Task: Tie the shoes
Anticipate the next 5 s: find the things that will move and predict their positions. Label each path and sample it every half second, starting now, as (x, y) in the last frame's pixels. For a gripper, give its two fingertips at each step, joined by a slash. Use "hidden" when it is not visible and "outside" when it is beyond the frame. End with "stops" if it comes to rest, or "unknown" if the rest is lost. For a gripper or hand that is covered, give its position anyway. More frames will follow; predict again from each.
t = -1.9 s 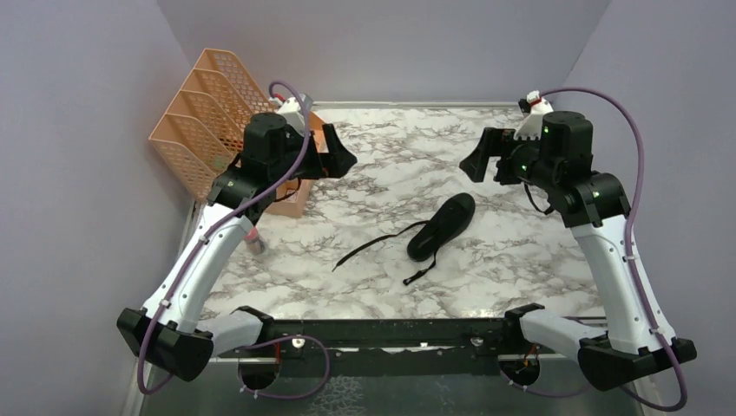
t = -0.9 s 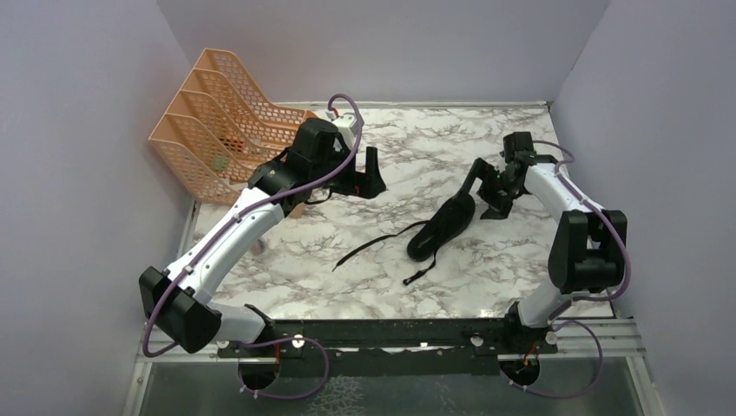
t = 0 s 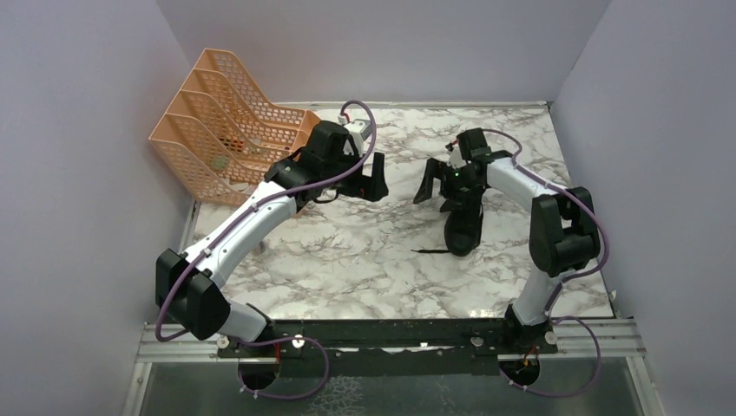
black shoe with laces: (465, 221) (465, 221) (465, 221) (464, 227) (463, 230) (463, 230) (463, 230) (453, 229) (426, 228) (413, 223) (426, 225)
robot's left gripper: (358, 184)/(387, 191) (356, 188)/(385, 196) (355, 186)/(384, 194) (353, 186)/(382, 195) (353, 185)/(382, 194) (354, 186)/(383, 195) (353, 187)/(382, 196) (352, 186)/(381, 196) (352, 186)/(381, 196) (361, 191)/(386, 199) (383, 237)/(401, 243)
robot's right gripper: (416, 200)/(440, 210) (458, 188)/(488, 197) (451, 218)/(480, 228) (397, 232)/(423, 242) (454, 214)/(483, 217) (480, 230)/(496, 234) (475, 237)/(486, 240) (474, 239)/(474, 240) (420, 230)/(420, 230) (424, 228)/(424, 228) (438, 229)/(438, 229)

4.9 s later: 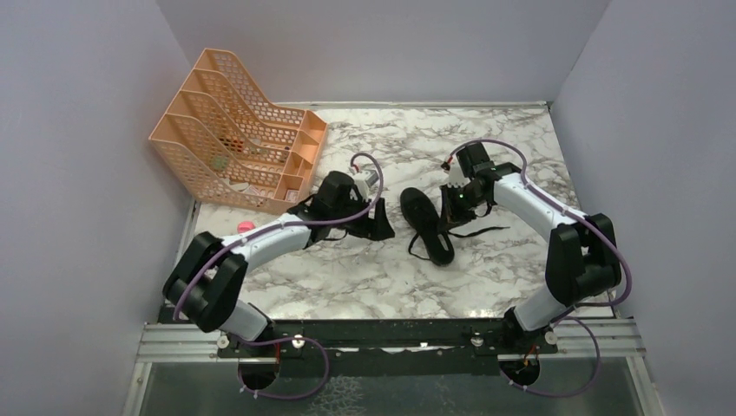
black shoe with laces: (427, 225) (424, 227) (419, 228) (412, 231) (402, 236) (409, 238) (400, 238) (395, 240) (383, 236) (378, 234) (376, 235)
robot's left gripper: (376, 228)/(395, 233) (403, 244)/(414, 250) (411, 240)/(415, 242) (398, 213)/(398, 213) (383, 202)/(383, 202) (397, 202)/(397, 202) (396, 196)/(396, 196) (370, 216)/(370, 216) (364, 203)/(364, 203) stops
robot's right gripper: (439, 229)/(440, 229) (434, 230)/(435, 230) (434, 230)/(434, 230) (414, 234)/(414, 234) (406, 241)/(406, 241) (421, 244)/(421, 244) (412, 236)/(413, 236) (420, 229)/(433, 225) (427, 253)/(433, 236) (402, 240)/(414, 228) (402, 228)/(419, 232)

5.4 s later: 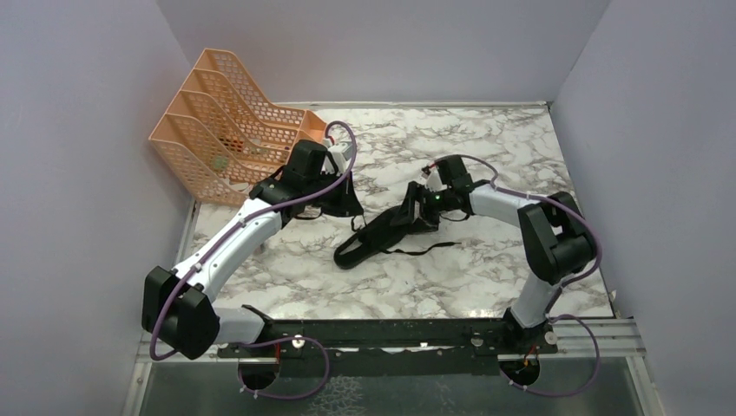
robot's left gripper: (363, 210)/(363, 210) (361, 214)/(361, 214) (360, 217)/(360, 217) (360, 217)/(360, 217) (358, 221)/(358, 221) (369, 221)/(369, 222) (377, 225)/(377, 226) stops
robot's right gripper: (391, 223)/(406, 231) (385, 199)/(400, 200) (403, 250)/(409, 235) (404, 254)/(407, 241) (405, 244)/(405, 244) (396, 235)/(396, 235) (386, 225)/(386, 224) (381, 224)/(381, 224) (384, 230)/(384, 230) (379, 230)/(379, 230) (377, 229)/(377, 228)

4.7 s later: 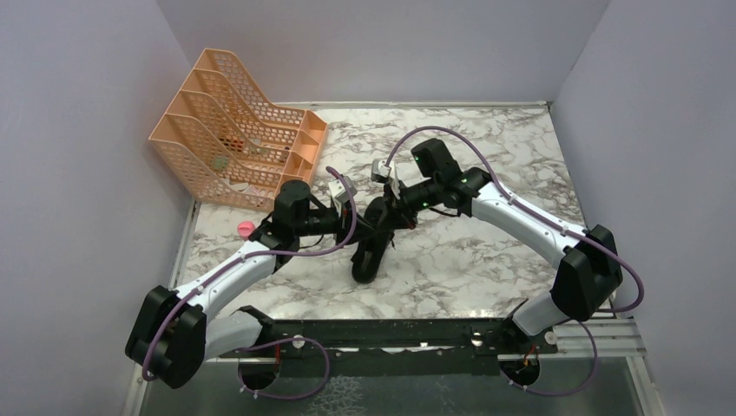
robot's left gripper: (376, 229)/(377, 231) (377, 230)/(378, 232) (377, 226)/(380, 231) (377, 225)/(380, 232) (379, 227)/(379, 229) (376, 229)/(377, 230) (370, 199)/(370, 199) (367, 199)/(367, 199) (367, 197)/(367, 197) (365, 200)/(365, 200) (362, 205)/(362, 205)
robot's right gripper: (377, 229)/(377, 228) (377, 228)/(377, 228) (375, 225)/(375, 225) (376, 228)/(376, 227) (373, 227)/(373, 227) (376, 228)/(384, 204) (374, 238)/(393, 222) (349, 253)/(361, 243) (344, 240)/(359, 232) (350, 226)/(350, 226) (389, 222)/(389, 222)

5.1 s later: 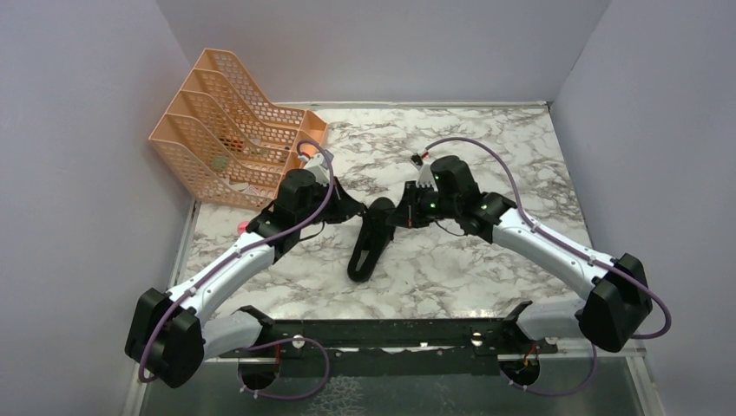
robot's right gripper: (388, 221)/(388, 221) (382, 208)/(382, 208) (375, 209)/(375, 209) (374, 209)/(374, 209) (371, 209)/(372, 209) (367, 217)/(367, 218) (365, 217)/(365, 217) (364, 212)/(364, 212) (363, 215)/(363, 215) (366, 206)/(366, 207) (369, 202)/(370, 202)

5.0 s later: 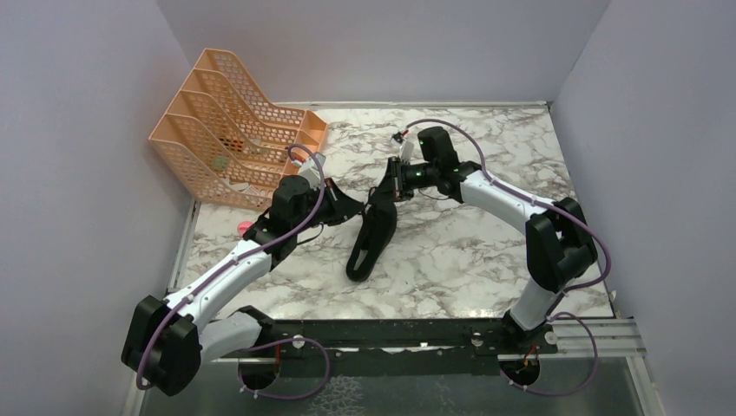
robot's right gripper: (369, 202)/(370, 202) (373, 214)/(373, 214) (369, 202)/(370, 203) (367, 207)/(367, 207) (366, 210)/(366, 211) (366, 204)/(366, 205) (358, 210)/(359, 210) (366, 216)/(366, 216) (380, 199)/(380, 199) (378, 200)/(378, 201) (369, 207)/(369, 208)

